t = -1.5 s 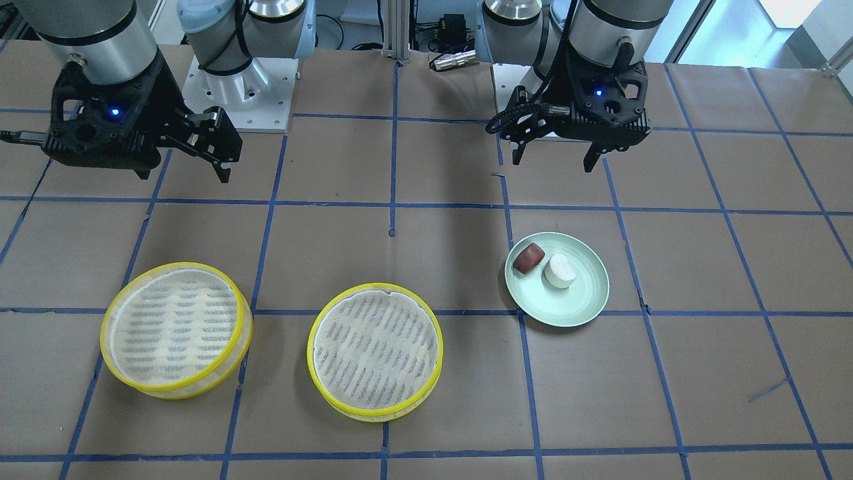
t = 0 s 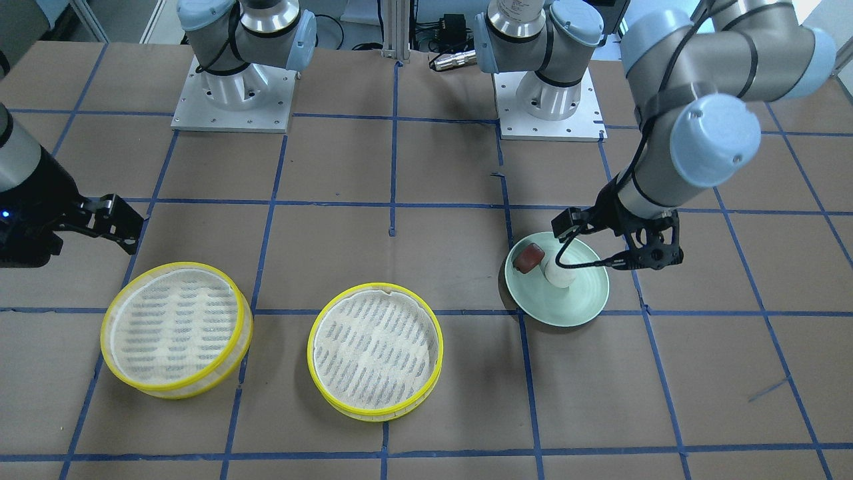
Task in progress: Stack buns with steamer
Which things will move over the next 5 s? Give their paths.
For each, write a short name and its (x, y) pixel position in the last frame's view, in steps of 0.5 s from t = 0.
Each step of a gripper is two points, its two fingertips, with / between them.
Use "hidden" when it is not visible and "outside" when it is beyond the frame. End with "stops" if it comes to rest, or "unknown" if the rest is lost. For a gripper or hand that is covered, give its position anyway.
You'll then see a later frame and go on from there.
yellow-rimmed steamer tray: (176, 329) (176, 329) (176, 329) (176, 329) (164, 331) (148, 333) (158, 330) (198, 326) (249, 323) (295, 323) (327, 330)
white bun: (560, 271) (560, 271) (562, 273) (567, 280) (507, 299) (417, 322) (380, 334) (384, 337) (401, 337) (414, 337) hidden
robot's left gripper: (611, 231)/(561, 237) (593, 272)/(549, 278) (574, 271)/(543, 276) (568, 281)/(558, 282) (544, 309)/(540, 310) (419, 336)/(415, 339) (389, 340)/(377, 350) (403, 329)/(370, 357) (444, 323)/(406, 346) (538, 283)/(490, 288) (554, 260)/(510, 260)
robot's right gripper: (134, 249)/(64, 249) (116, 296)/(53, 297) (134, 312)/(78, 314) (135, 317)/(92, 317) (112, 322)/(106, 322) (82, 328)/(77, 328) (85, 322)/(80, 322) (107, 315)/(101, 315) (144, 306)/(139, 305) (237, 297)/(232, 296) (296, 308)/(291, 307)

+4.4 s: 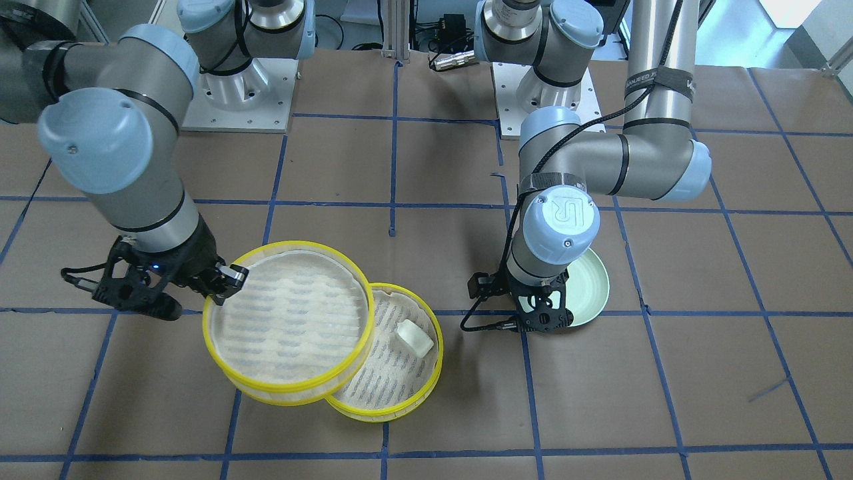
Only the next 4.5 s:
yellow-rimmed steamer tray: (289, 321) (320, 329) (352, 336) (368, 340) stops
brown bun: hidden hidden hidden hidden (522, 281) (487, 288) (427, 298) (401, 320) (392, 346) (382, 373)
robot's left gripper: (530, 291)/(482, 298) (550, 262)/(505, 263) (559, 255)/(517, 256) (549, 260)/(530, 261) (536, 272)/(530, 272) (483, 286)/(479, 289) (426, 297)/(424, 302) (404, 300)/(400, 316) (416, 284)/(403, 332) (469, 301)/(443, 336)
robot's right gripper: (220, 299)/(215, 297) (291, 304)/(286, 303) (303, 315)/(299, 314) (306, 316)/(301, 314) (312, 314)/(307, 313) (314, 314)/(308, 312) (321, 317)/(284, 307) (251, 272)/(190, 262) (218, 172)/(148, 165) (223, 148)/(151, 143)

